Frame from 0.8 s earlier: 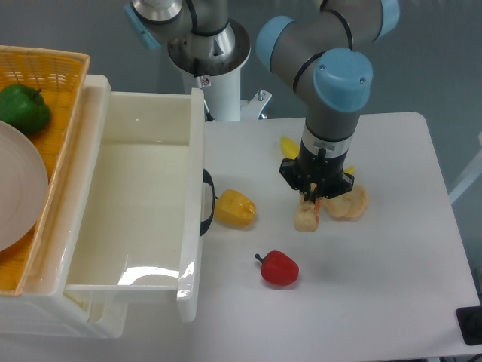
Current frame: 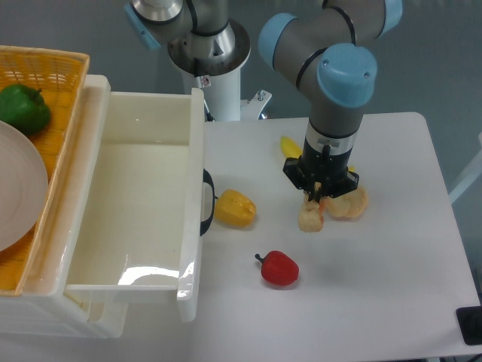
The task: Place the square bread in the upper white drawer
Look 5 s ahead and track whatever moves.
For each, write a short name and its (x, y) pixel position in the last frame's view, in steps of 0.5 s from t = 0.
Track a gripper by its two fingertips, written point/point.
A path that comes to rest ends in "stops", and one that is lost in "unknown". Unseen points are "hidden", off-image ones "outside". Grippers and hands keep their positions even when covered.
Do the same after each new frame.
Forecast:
square bread: (312, 213) (311, 209) (301, 196) (275, 177) (237, 166) (198, 161) (164, 158) (150, 159) (142, 158) (147, 167) (151, 177)
gripper: (314, 201)/(313, 201) (316, 202)/(315, 201) (303, 189)/(302, 189) (279, 165)/(278, 165) (239, 159)/(237, 158) (193, 153)/(187, 152) (184, 154)/(157, 149) (181, 158)/(147, 151) (194, 159)/(139, 149) (197, 163)/(141, 154) (202, 178)/(147, 169)

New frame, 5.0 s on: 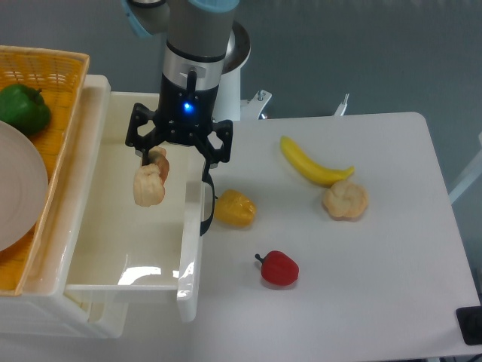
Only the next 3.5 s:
square bread: (151, 177) (152, 180) (159, 198) (166, 215) (156, 239) (149, 247) stops
gripper: (202, 178)/(147, 169) (203, 179)/(148, 171) (210, 184)/(155, 177) (217, 189)/(163, 182) (220, 191)/(166, 184) (238, 187)/(184, 182) (303, 180)/(251, 175) (361, 171)/(310, 164)

